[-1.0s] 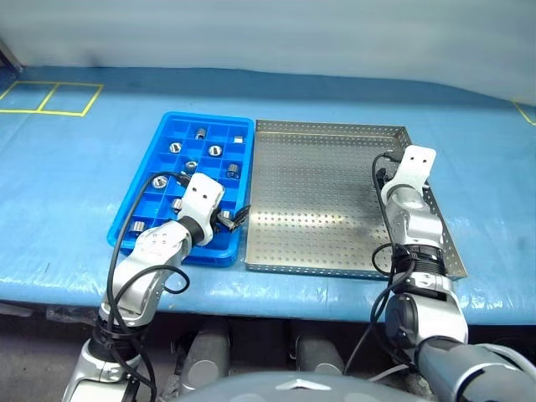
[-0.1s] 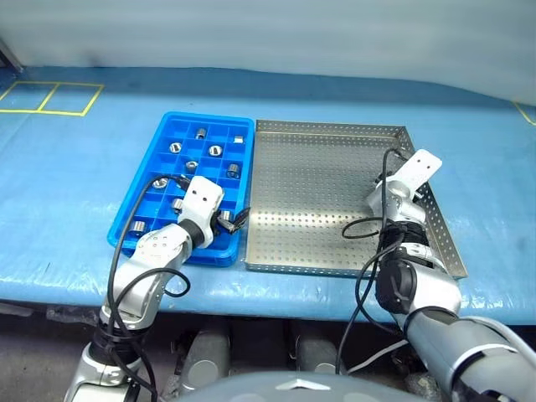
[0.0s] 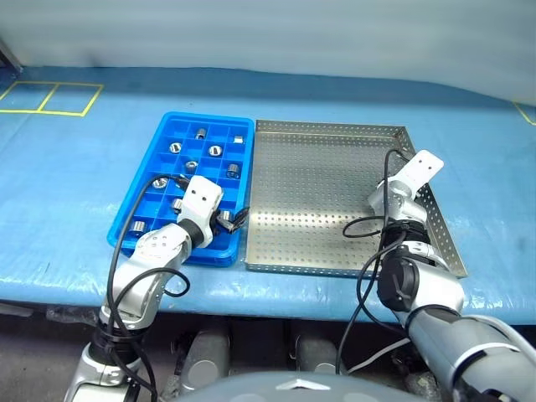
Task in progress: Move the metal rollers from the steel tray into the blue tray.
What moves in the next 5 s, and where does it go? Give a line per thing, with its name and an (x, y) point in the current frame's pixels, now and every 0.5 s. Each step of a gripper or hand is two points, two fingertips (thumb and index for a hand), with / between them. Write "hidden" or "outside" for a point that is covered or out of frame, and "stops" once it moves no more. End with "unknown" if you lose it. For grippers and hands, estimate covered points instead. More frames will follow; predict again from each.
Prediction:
metal roller: hidden hidden hidden hidden hidden (363, 163) (337, 208) (320, 227) (302, 240) (284, 253) (277, 256)
left gripper: (219, 188)/(250, 207) (217, 190)/(248, 208) (216, 191)/(246, 210) (215, 190)/(246, 210) (217, 191)/(247, 211) (220, 192)/(250, 212) (218, 190)/(248, 211) (232, 194)/(261, 216) (250, 198)/(277, 222) (247, 199)/(274, 222) (239, 199)/(266, 220)
right gripper: (388, 173)/(418, 180) (386, 174)/(415, 179) (384, 175)/(412, 178) (384, 169)/(415, 176) (387, 161)/(421, 172) (386, 155)/(419, 164) (378, 166)/(409, 164) (347, 191)/(376, 184) (310, 218)/(337, 208) (281, 238)/(305, 222) (254, 259)/(275, 237)
white-gloved hand: outside outside outside outside (429, 153)/(422, 144) (366, 162)/(357, 166) (395, 133)/(382, 136) outside outside outside outside

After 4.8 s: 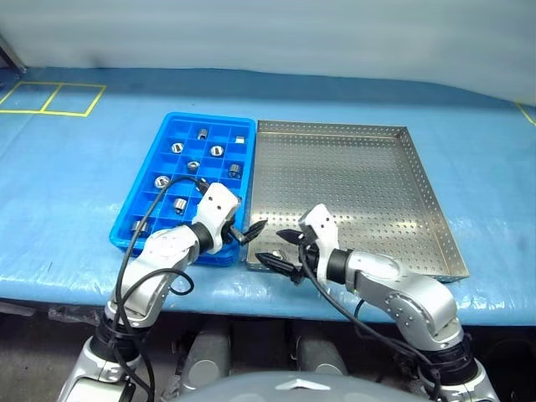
metal roller: (278, 256) (276, 256) (281, 244) (286, 246) (273, 243) (262, 240) (266, 238) (261, 227) (245, 205) (233, 189) (221, 179)
perforated steel tray: (345, 199) (346, 199) (360, 199) (360, 199) (357, 196) (355, 195) (357, 196) (357, 196) (358, 197) (360, 198) (364, 200)
left gripper: (241, 199)/(268, 220) (236, 199)/(263, 219) (234, 199)/(261, 218) (234, 199)/(261, 218) (234, 199)/(261, 219) (231, 199)/(258, 217) (225, 198)/(253, 216) (213, 196)/(243, 213) (185, 194)/(217, 206) (161, 195)/(195, 203) (161, 203)/(193, 210)
right gripper: (255, 255)/(276, 233) (253, 265)/(273, 244) (260, 250)/(280, 234) (266, 255)/(284, 239) (256, 251)/(278, 234) (261, 240)/(284, 224) (259, 242)/(276, 224) (254, 231)/(266, 218) (239, 209)/(250, 198) (226, 193)/(238, 184) (216, 180)/(229, 170)

